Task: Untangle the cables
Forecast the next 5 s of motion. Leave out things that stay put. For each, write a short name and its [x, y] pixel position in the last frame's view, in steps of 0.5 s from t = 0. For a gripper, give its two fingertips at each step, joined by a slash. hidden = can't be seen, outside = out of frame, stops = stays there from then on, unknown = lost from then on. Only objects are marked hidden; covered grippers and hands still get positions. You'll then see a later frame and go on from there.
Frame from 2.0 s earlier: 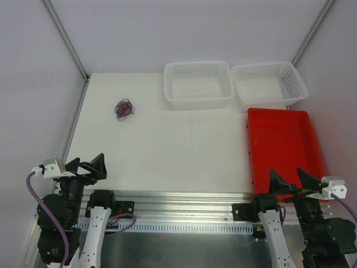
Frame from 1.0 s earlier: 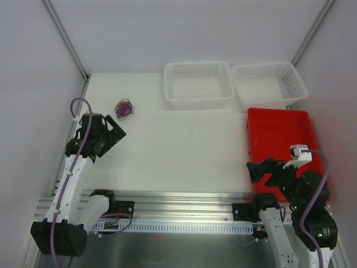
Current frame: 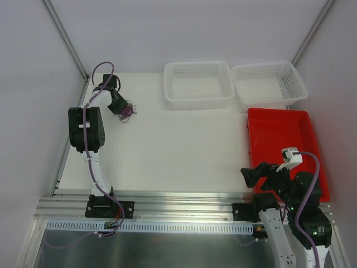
tangle of pink and purple cables: [127, 111] [158, 132] [177, 161] [177, 167] [176, 166] [174, 160] [159, 153] [167, 162] [176, 165] [179, 162] [187, 152]
thin dark cable: [127, 111] [159, 132] [178, 162] [178, 168] [178, 167] [181, 161] [187, 154] [191, 166] [192, 175] [195, 174] [203, 168]
thin dark cable: [127, 111] [158, 132] [177, 161] [177, 167] [176, 167] [175, 161] [162, 155] [171, 163] [180, 167] [184, 163] [192, 151]
thin dark cable: [127, 111] [158, 132] [177, 161] [177, 167] [176, 166] [174, 160] [161, 154] [170, 162] [179, 165] [185, 160] [198, 146]
thin dark cable: [127, 111] [158, 132] [177, 161] [177, 167] [176, 166] [174, 160] [160, 154] [169, 163] [177, 167] [181, 164] [189, 154]
robot's left gripper: [120, 112]/[125, 108] [153, 128]/[153, 128] [174, 158]/[175, 158] [166, 167]/[174, 165] [169, 169]/[172, 168] [166, 152]/[167, 152] [151, 139]/[151, 139] [160, 161]/[161, 161] [169, 164]/[170, 164] [165, 162]/[167, 161] [159, 156]/[160, 156]
robot's right gripper: [242, 169]/[261, 168] [232, 164]/[248, 164] [209, 161]/[225, 160] [190, 163]/[206, 162] [180, 165]/[190, 165] [194, 147]/[194, 147] [220, 131]/[220, 131] [206, 153]/[219, 152] [176, 160]/[188, 159] [185, 157]/[185, 157] [204, 142]/[204, 142]

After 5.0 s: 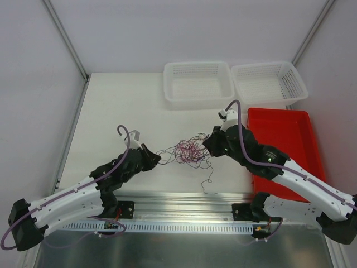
tangle of pink and purple cables: [188, 151] [180, 138] [168, 147] [165, 150] [164, 150] [163, 150] [162, 150] [145, 152] stops
thin dark cable: [204, 168] [200, 165] [195, 169] [194, 170] [203, 160] [217, 144] [232, 127] [254, 114] [257, 110] [268, 142] [272, 153]
thin dark cable: [193, 150] [203, 134] [190, 141] [185, 143] [186, 143] [186, 142] [187, 142] [173, 146] [169, 147] stops
thin dark cable: [199, 145] [216, 125] [201, 130] [195, 133] [195, 133] [193, 133] [192, 133] [179, 136] [175, 137] stops
thin dark cable: [189, 154] [187, 142] [177, 150] [175, 153] [175, 153] [175, 153] [175, 152] [163, 162] [159, 165] stops
robot's left gripper: [159, 156]/[160, 156] [136, 143]/[137, 143] [133, 154]/[145, 150] [139, 157]/[157, 153] [155, 149]/[169, 147] [161, 150]/[162, 150] [157, 151]/[158, 151] [137, 154]/[138, 154] [134, 151]/[148, 146] [123, 138]/[142, 136] [113, 147]/[133, 146]
robot's right gripper: [205, 142]/[205, 142] [227, 123]/[227, 123] [211, 149]/[227, 146] [198, 162]/[212, 158] [196, 165]/[200, 164] [216, 136]/[216, 136] [265, 111]/[265, 111] [281, 106]/[281, 106] [273, 104]/[273, 104] [290, 121]/[290, 121] [276, 132]/[295, 143]

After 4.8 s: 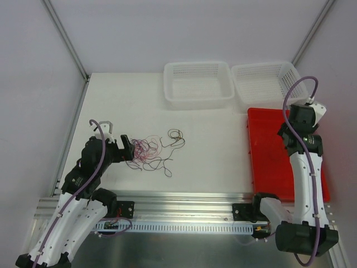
thin dark cable: [169, 147] [169, 147] [169, 147] [169, 147] [170, 148] [175, 145] [188, 131] [199, 117] [209, 106] [212, 115] [208, 144]
thin dark cable: [175, 137] [175, 137] [175, 137] [175, 137] [173, 138] [179, 139] [184, 136] [186, 129] [182, 134] [174, 142] [174, 142]
robot's left gripper: [114, 146]/[134, 145] [116, 149]/[136, 148] [124, 143]/[144, 141] [130, 145]/[149, 144] [131, 148]/[149, 147] [132, 151]/[150, 150] [133, 154]/[151, 153] [132, 154]/[151, 153] [132, 154]/[150, 153] [129, 153]/[148, 152] [128, 152]/[147, 151]
robot's right gripper: [288, 132]/[298, 138] [246, 128]/[266, 135] [197, 141]/[213, 141] [175, 143]/[186, 145] [175, 148]/[179, 149] [192, 137]/[192, 137] [208, 114]/[208, 114] [226, 100]/[226, 100] [240, 74]/[240, 74] [241, 87]/[241, 87] [237, 137]/[238, 137]

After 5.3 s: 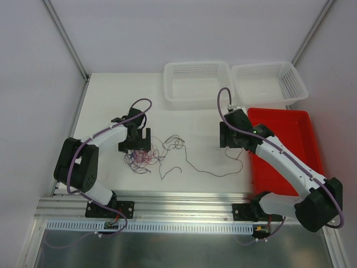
thin dark cable: [209, 160] [209, 160] [209, 160] [208, 159] [209, 152] [214, 146] [214, 157] [219, 165] [219, 165] [220, 163] [223, 149]
robot's left gripper: [128, 152]/[147, 151] [128, 152]/[147, 151] [129, 152]/[148, 151] [129, 152]/[148, 152] [129, 154]/[148, 154] [129, 154]/[148, 154] [126, 140]/[145, 138] [117, 136]/[137, 135] [116, 139]/[136, 138] stops
robot's right gripper: [223, 143]/[237, 142] [180, 148]/[192, 144] [162, 149]/[174, 151] [170, 150]/[170, 150] [186, 128]/[186, 128] [206, 119]/[206, 119] [219, 153]/[220, 153] [219, 157]/[236, 159] [218, 154]/[237, 158] [215, 158]/[232, 161] [225, 160]/[225, 160]

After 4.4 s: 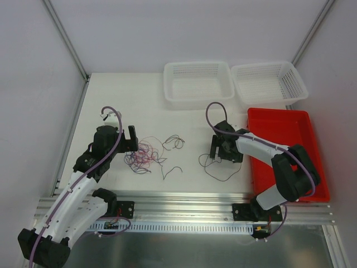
thin dark cable: [219, 165] [222, 151] [225, 136] [228, 121] [258, 127] [271, 130] stops
thin dark cable: [174, 142] [174, 142] [174, 142] [174, 142] [174, 142] [174, 142] [174, 142] [174, 142] [174, 142] [175, 141] [185, 130]
robot's left gripper: [116, 139]/[137, 139] [116, 139]/[137, 139] [117, 140]/[137, 139] [117, 140]/[137, 139] [117, 140]/[137, 139] [117, 140]/[137, 140] [119, 141]/[139, 141] [121, 143]/[141, 144] stops
robot's right gripper: [215, 158]/[233, 161] [225, 160]/[225, 160] [223, 155]/[223, 155] [242, 114]/[242, 114] [286, 120]/[286, 120] [278, 124]/[289, 137] [232, 123]/[250, 129] [185, 140]/[200, 134] [172, 143]/[180, 136] [179, 142]/[179, 142] [190, 120]/[190, 120]

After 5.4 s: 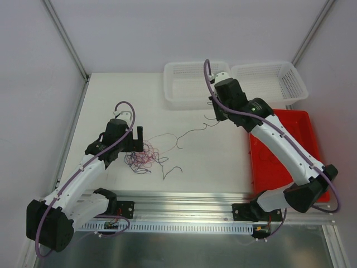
tangle of pink and purple cables: [144, 156] [144, 155] [144, 154] [144, 154] [144, 154] [144, 154] [144, 154] [144, 154] [145, 153] [145, 150] [144, 148]
thin dark cable: [203, 123] [230, 114] [258, 105] [279, 115] [277, 152] stops
thin dark cable: [166, 166] [166, 166] [166, 166] [166, 166] [166, 166] [166, 166] [166, 166] [166, 166] [170, 160] [185, 139] [201, 117]
robot's left gripper: [123, 143]/[143, 143] [124, 143]/[143, 144] [125, 144]/[144, 145] [125, 144]/[144, 145] [125, 144]/[144, 145] [126, 149]/[145, 149] [130, 159]/[144, 156] [135, 159]/[143, 156] [135, 161]/[143, 158] [136, 158]/[143, 156] [137, 157]/[144, 155]
robot's right gripper: [220, 110]/[220, 110] [255, 95]/[255, 95] [261, 91]/[261, 91] [288, 115]/[288, 116] [273, 127]/[291, 140] [221, 141]/[240, 142] [179, 169]/[194, 162] [159, 179]/[170, 172] [173, 169]/[173, 169] [206, 135]/[206, 135] [250, 103]/[250, 103]

